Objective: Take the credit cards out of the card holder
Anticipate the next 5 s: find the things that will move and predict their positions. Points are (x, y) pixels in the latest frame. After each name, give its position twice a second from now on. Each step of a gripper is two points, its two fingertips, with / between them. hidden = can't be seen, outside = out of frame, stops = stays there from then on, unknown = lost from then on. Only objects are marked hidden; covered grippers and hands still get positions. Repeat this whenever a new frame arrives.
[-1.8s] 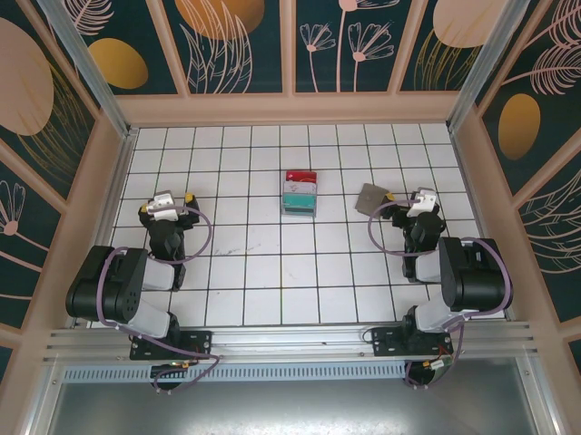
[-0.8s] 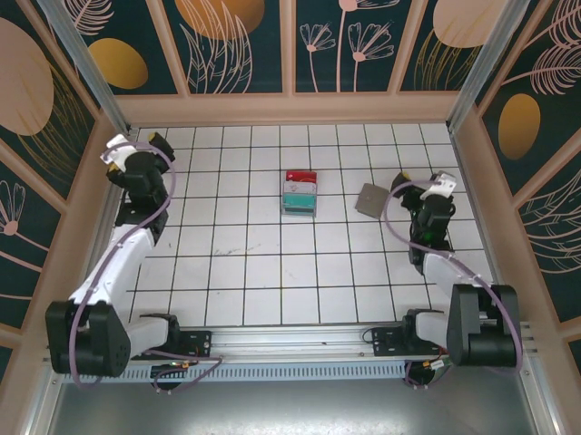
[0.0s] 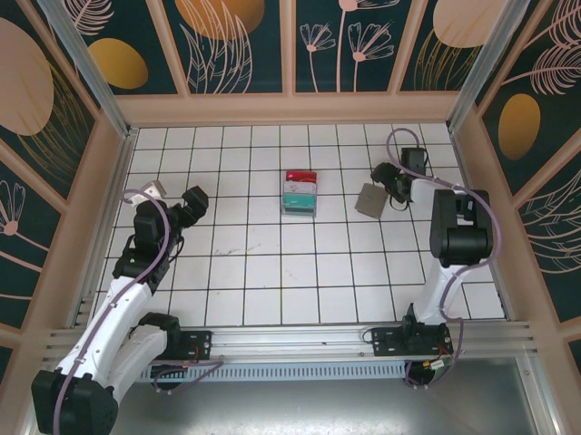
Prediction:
grey card holder: (371, 200) (351, 219) (332, 236) (322, 242) (313, 248) (307, 251) (306, 250) (306, 250) (304, 250) (303, 250) (299, 250)
robot's left gripper: (171, 204)/(195, 187) (176, 206)/(200, 189) (180, 207)/(204, 192) (212, 213)/(234, 204) (279, 233)/(294, 235) (301, 241)/(308, 243) (299, 241)/(311, 244) (304, 238)/(304, 239) (300, 240)/(301, 240) (297, 240)/(298, 240) (292, 227)/(293, 228)
robot's right gripper: (378, 175)/(394, 187) (355, 187)/(368, 195) (326, 222)/(342, 228) (305, 241)/(323, 245) (323, 239)/(341, 243) (333, 243)/(352, 247) (334, 245)/(352, 250) (331, 247)/(349, 251) (316, 251)/(329, 255) (314, 246)/(314, 247) (310, 244)/(320, 248)

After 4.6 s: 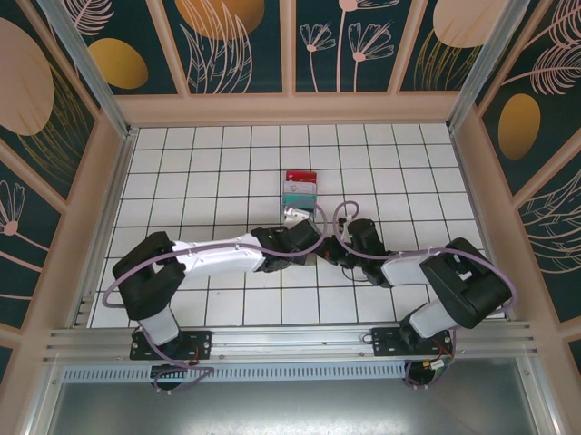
grey card holder: (303, 250) (298, 251) (293, 251) (288, 251) (282, 251) stops
robot's left gripper: (296, 238)/(296, 238) (292, 227)/(293, 227) (282, 230)/(283, 230) (252, 244)/(252, 244) (254, 243)/(255, 243) (255, 246)/(255, 246) (253, 246)/(259, 247) (244, 238)/(258, 237) (260, 242)/(271, 242) (260, 248)/(272, 248) (262, 249)/(274, 249)
robot's right gripper: (314, 246)/(314, 246) (308, 242)/(320, 246) (309, 248)/(318, 250) (309, 249)/(318, 251) (309, 251)/(309, 251) (297, 244)/(297, 244) (292, 242)/(292, 242) (302, 250)/(302, 250) stops

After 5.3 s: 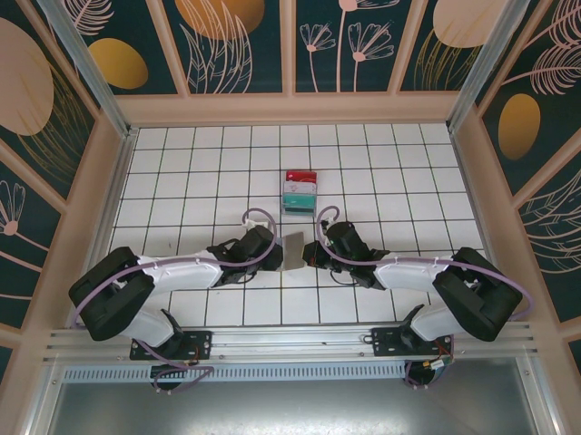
robot's left gripper: (269, 249)/(280, 248) (262, 245)/(274, 245) (261, 250)/(273, 249) (272, 250)/(284, 249) (285, 242)/(295, 242) (261, 248)/(273, 247) (262, 251)/(273, 251) (275, 251)/(286, 251) (290, 245)/(299, 246) (270, 236)/(280, 236) (256, 246)/(260, 245)

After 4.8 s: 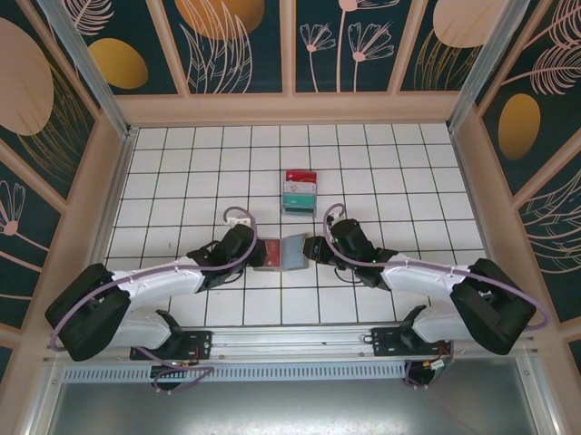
red credit card: (271, 253) (271, 253) (271, 253) (271, 253) (271, 253) (271, 253) (271, 253) (277, 253) (282, 253) (280, 253) (295, 247)
robot's right gripper: (305, 244)/(313, 245) (292, 246)/(295, 246) (282, 250)/(285, 250) (279, 253)/(282, 254) (277, 253)/(280, 253) (281, 251)/(284, 252) (279, 252)/(281, 252) (283, 252)/(283, 252) (288, 252)/(292, 253) (288, 252)/(288, 252) (304, 246)/(304, 246)

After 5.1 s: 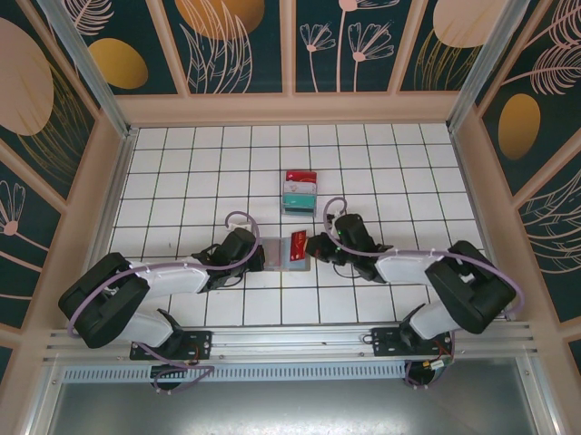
red credit card: (299, 246) (305, 211) hidden hidden hidden hidden hidden (300, 178) stops
robot's left gripper: (262, 250)/(263, 250) (258, 245)/(269, 244) (248, 235)/(274, 233) (235, 237)/(261, 235) (232, 238)/(258, 235) (232, 238)/(257, 235) (232, 238)/(257, 235) (234, 242)/(261, 239) (243, 250)/(268, 247) (251, 253)/(274, 250) (257, 252)/(278, 249)
robot's right gripper: (305, 244)/(305, 244) (311, 217)/(311, 217) (312, 179)/(312, 179) (308, 174)/(308, 174) (303, 179)/(303, 179) (303, 176)/(304, 173) (305, 172)/(308, 163) (300, 164)/(310, 158) (301, 235)/(310, 233) (299, 247)/(309, 248) (303, 251)/(309, 252)

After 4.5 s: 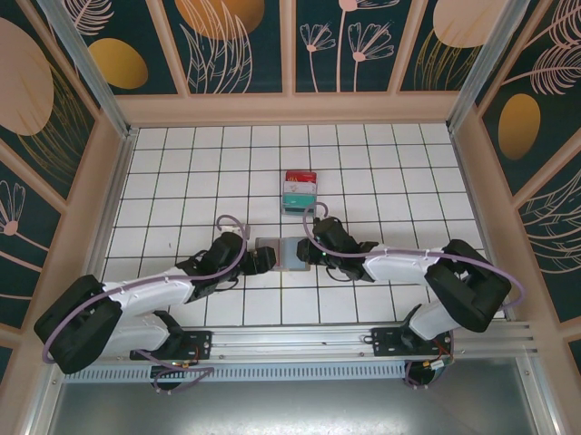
robot's left gripper: (251, 253)/(274, 250) (257, 252)/(279, 249) (261, 252)/(282, 250) (266, 251)/(287, 249) (267, 251)/(288, 249) (292, 249)/(308, 249) (273, 243)/(282, 243) (257, 251)/(258, 251) stops
robot's right gripper: (299, 247)/(309, 248) (303, 251)/(309, 252) (303, 252)/(309, 252) (303, 253)/(309, 253) (302, 252)/(309, 253) (309, 247)/(317, 248) (304, 248)/(310, 249) (279, 248)/(284, 249) (278, 253)/(281, 253) stops

